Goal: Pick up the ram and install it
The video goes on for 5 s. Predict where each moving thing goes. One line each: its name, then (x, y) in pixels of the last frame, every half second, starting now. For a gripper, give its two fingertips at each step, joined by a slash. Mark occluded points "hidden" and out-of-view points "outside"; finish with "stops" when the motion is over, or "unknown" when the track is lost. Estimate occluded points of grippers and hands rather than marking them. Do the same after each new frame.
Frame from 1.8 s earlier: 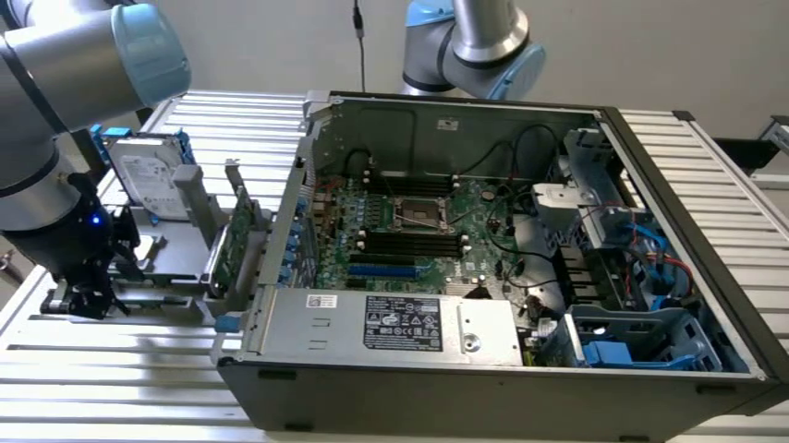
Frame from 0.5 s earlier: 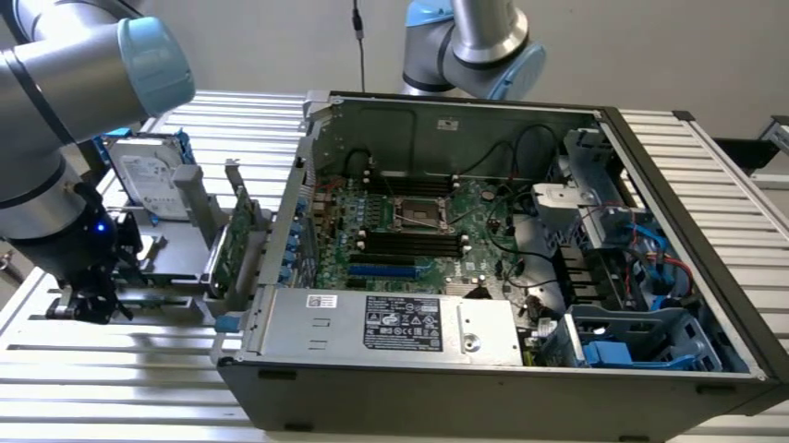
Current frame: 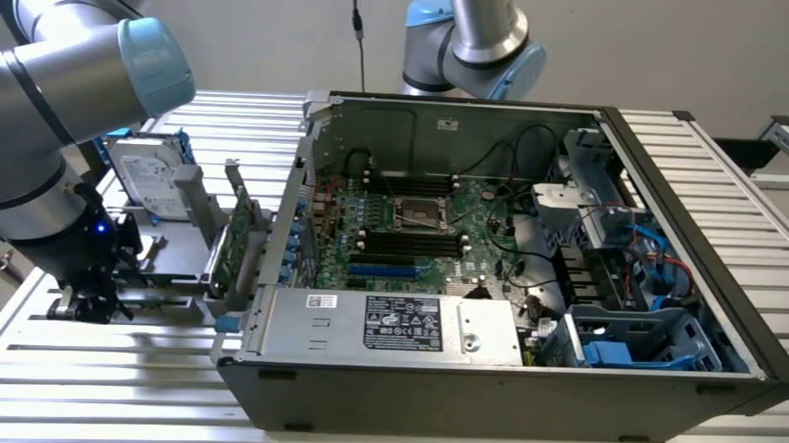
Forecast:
gripper: (137, 289)/(122, 320) (136, 292)/(124, 317) (135, 295)/(126, 314) (135, 299)/(129, 311) (133, 303)/(132, 306) stops

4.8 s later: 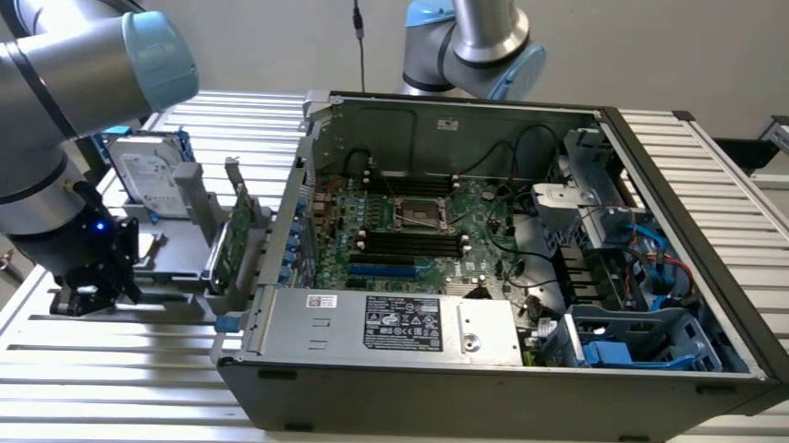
green RAM stick: (127, 297) (122, 292) (117, 286) (111, 279) (105, 272) (98, 260) (94, 247) (97, 233) (110, 219) (126, 204) (141, 190)
gripper: (130, 300)/(129, 303) (127, 296)/(126, 299) (122, 290)/(121, 293) (116, 281)/(114, 284) (110, 273)/(108, 276) (102, 261)/(100, 264) (98, 248)/(96, 250) (101, 234)/(99, 237) (114, 220)/(112, 223) (127, 205)/(125, 208) (142, 188)/(140, 191)

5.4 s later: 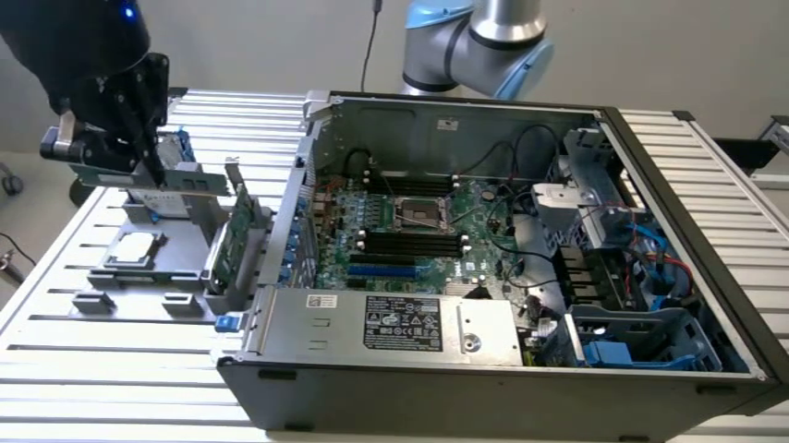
green RAM stick: (150, 180) (170, 174) (190, 171) (213, 170) (237, 170) (260, 170) (284, 170) (307, 169) (324, 168) (341, 165) (357, 164)
gripper: (154, 175)/(152, 178) (173, 167)/(171, 170) (194, 166)/(192, 169) (216, 166)/(214, 169) (239, 166)/(237, 168) (263, 165)/(262, 168) (288, 166)/(287, 169) (309, 166)/(308, 169) (325, 165)/(324, 168) (340, 163)/(340, 166) (355, 162)/(355, 165)

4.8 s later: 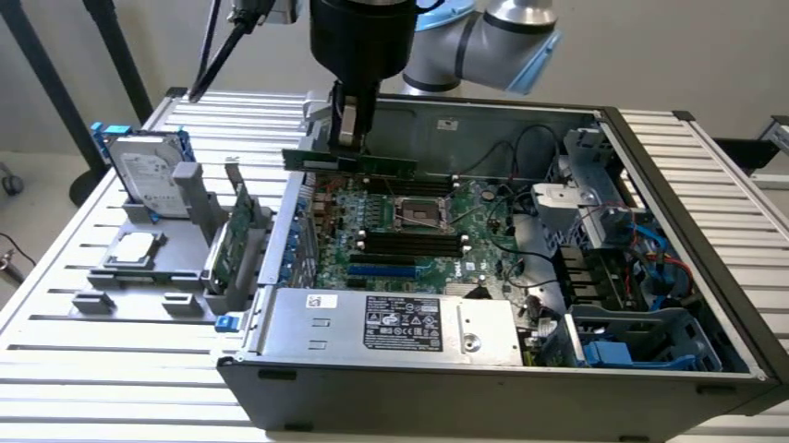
green RAM stick: (350, 164) (367, 165) (382, 168) (393, 171) (404, 175) (410, 175) (412, 174) (415, 172) (417, 173) stops
gripper: (349, 163)/(349, 165) (364, 163)/(364, 166) (383, 167)/(383, 170) (399, 171)/(399, 174) (406, 175)/(406, 178) (409, 177)/(409, 179) (412, 178)/(412, 180) (413, 172)/(413, 174) (416, 174)/(416, 176) stops

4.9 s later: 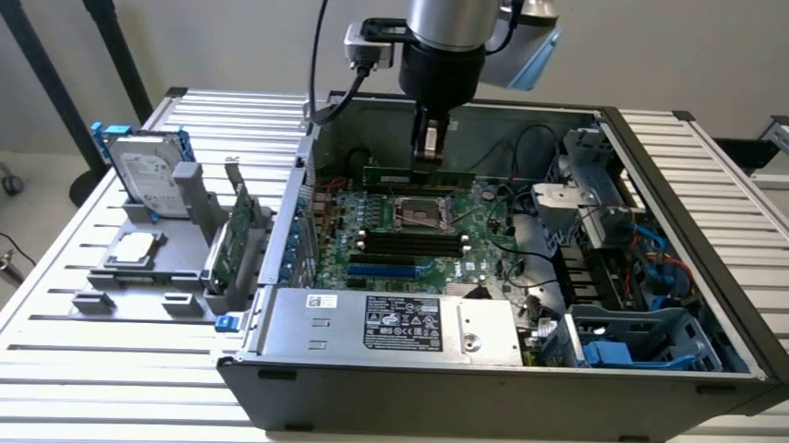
green RAM stick: (419, 178) (420, 180) (420, 181) (420, 181) (420, 182) (420, 188) (419, 194) (418, 200) (418, 205) (417, 211) (417, 217)
gripper: (418, 179)/(418, 181) (419, 181)/(419, 183) (419, 181)/(419, 184) (419, 181)/(419, 184) (419, 182)/(419, 184) (418, 187)/(418, 189) (418, 194)/(418, 196) (417, 200)/(417, 202) (417, 206)/(416, 208) (416, 213)/(416, 215) (415, 218)/(415, 220)

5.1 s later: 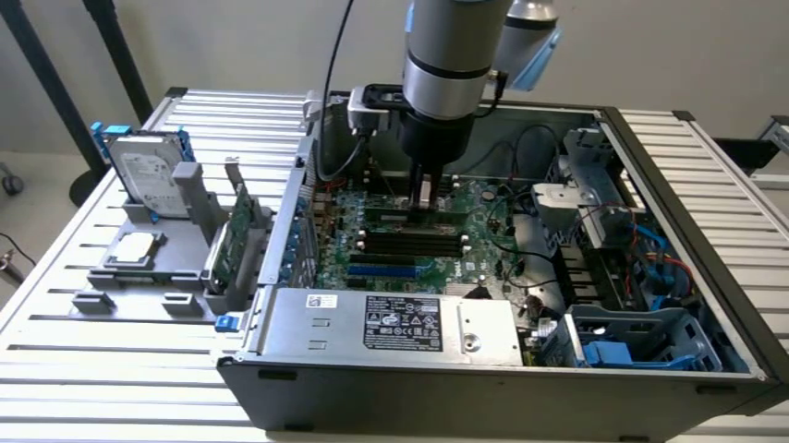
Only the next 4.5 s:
green RAM stick: (417, 218) (415, 224) (415, 230) (414, 234) stops
gripper: (415, 219)/(415, 221) (415, 225)/(415, 227) (415, 231)/(415, 233) (415, 235)/(415, 237) stops

